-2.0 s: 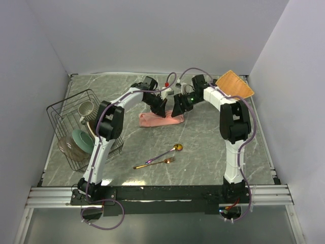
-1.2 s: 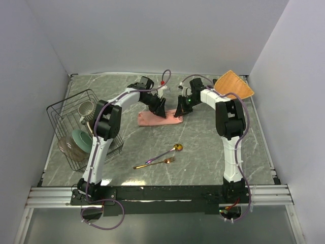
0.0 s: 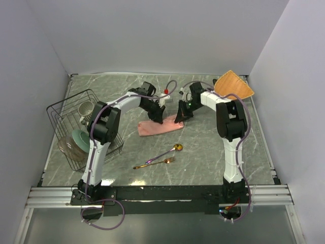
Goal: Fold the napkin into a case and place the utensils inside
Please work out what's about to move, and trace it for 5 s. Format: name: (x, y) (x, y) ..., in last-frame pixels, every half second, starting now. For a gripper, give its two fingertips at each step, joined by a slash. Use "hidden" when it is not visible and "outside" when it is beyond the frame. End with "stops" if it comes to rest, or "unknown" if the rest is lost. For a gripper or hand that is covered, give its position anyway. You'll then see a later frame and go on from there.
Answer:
pink cloth napkin: (160, 126) (160, 130) (160, 133) (160, 133) (160, 133) (160, 134) (159, 136) (158, 137) stops
robot's left gripper: (163, 123)/(163, 123) (160, 122)/(162, 127) (170, 119)/(172, 124) (172, 124)/(174, 128) (172, 128)/(172, 128) (171, 130)/(171, 130) (171, 132)/(171, 132) (170, 136)/(170, 136) (170, 138)/(170, 138) (168, 139)/(168, 139) (167, 140)/(167, 140)
robot's right gripper: (175, 123)/(175, 123) (176, 130)/(176, 130) (175, 128)/(175, 128) (175, 127)/(175, 127) (175, 127)/(177, 127) (176, 122)/(180, 123) (175, 124)/(175, 124) (176, 130)/(176, 130) (175, 130)/(176, 130) (173, 130)/(175, 129) (173, 133)/(175, 131)

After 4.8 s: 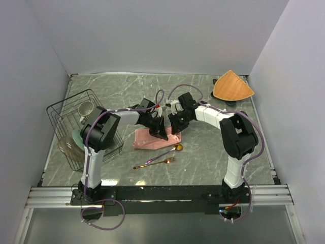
robot's left gripper: (168, 140)/(168, 140) (168, 140)/(168, 140) (168, 140)/(168, 140) (168, 140)/(168, 140) (167, 139)/(167, 139) (167, 139)/(167, 139) (169, 135)/(169, 135) (169, 135)/(169, 135) (169, 135)/(169, 135) (173, 130)/(173, 130) (173, 131)/(173, 131)

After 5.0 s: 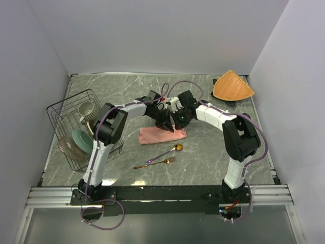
robot's left gripper: (173, 132)/(173, 132) (172, 130)/(173, 130) (166, 131)/(168, 130) (168, 129)/(168, 129) stops
robot's right gripper: (176, 129)/(176, 129) (176, 129)/(176, 129) (177, 129)/(177, 129) (176, 128)/(176, 128) (177, 126)/(177, 126) (177, 125)/(177, 125) (177, 125)/(177, 125) (177, 122)/(178, 121) (176, 122)/(181, 118) (178, 118)/(183, 113) (177, 126)/(177, 126)

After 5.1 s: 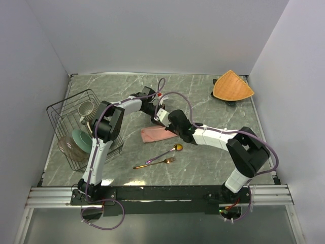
robot's right gripper: (177, 125)/(177, 125) (177, 125)/(177, 125) (178, 122)/(178, 122) (173, 120)/(175, 116) (175, 120)/(181, 111) (176, 124)/(178, 120) (178, 123)/(178, 123) (177, 123)/(177, 123) (178, 120)/(182, 117) (171, 127)/(173, 126) (172, 128)/(174, 127)

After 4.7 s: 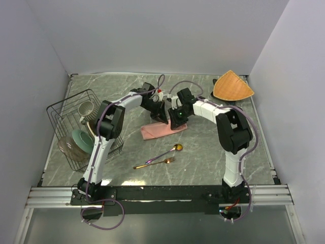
pink cloth napkin: (163, 130) (162, 129) (162, 129) (161, 128) (161, 128) (161, 128) (161, 128) (161, 128) (161, 126) (158, 121) (159, 114)
robot's left gripper: (167, 123)/(167, 123) (166, 122)/(166, 122) (166, 122)/(166, 122) (157, 116)/(161, 116) (153, 117)/(158, 119) (161, 123)/(162, 123) (161, 124)/(161, 124) (161, 124)/(161, 124) (161, 123)/(161, 123) (158, 117)/(158, 117) (161, 111)/(161, 111)
robot's right gripper: (172, 129)/(174, 128) (171, 127)/(173, 126) (170, 123)/(171, 123) (171, 123)/(171, 123) (171, 123)/(171, 123) (171, 123)/(171, 123) (172, 114)/(174, 114) (172, 117)/(173, 118) (172, 117)/(176, 119) (181, 98)/(191, 96) (184, 91)/(192, 83)

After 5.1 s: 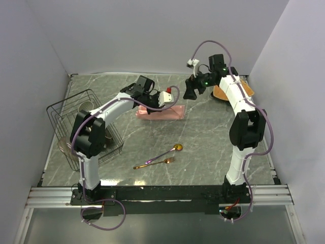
pink cloth napkin: (160, 112) (162, 114) (163, 115) (164, 116) (165, 116) (165, 115) (165, 115) (168, 113) (170, 109) (170, 114) (170, 121)
robot's left gripper: (162, 111)/(162, 111) (164, 112)/(164, 112) (162, 116)/(162, 116) (164, 113)/(164, 113) (166, 113)/(166, 113) (166, 113)/(166, 113) (166, 113)/(166, 113) (164, 109)/(164, 115) (143, 97)/(146, 105) (128, 98)/(133, 102) (131, 101)/(135, 104)
robot's right gripper: (183, 98)/(189, 89) (171, 108)/(174, 99) (170, 113)/(173, 104) (172, 109)/(175, 99) (168, 113)/(170, 105) (166, 115)/(167, 110) (166, 114)/(167, 111) (167, 111)/(167, 111) (171, 105)/(171, 105) (171, 121)/(171, 121) (172, 127)/(171, 122)

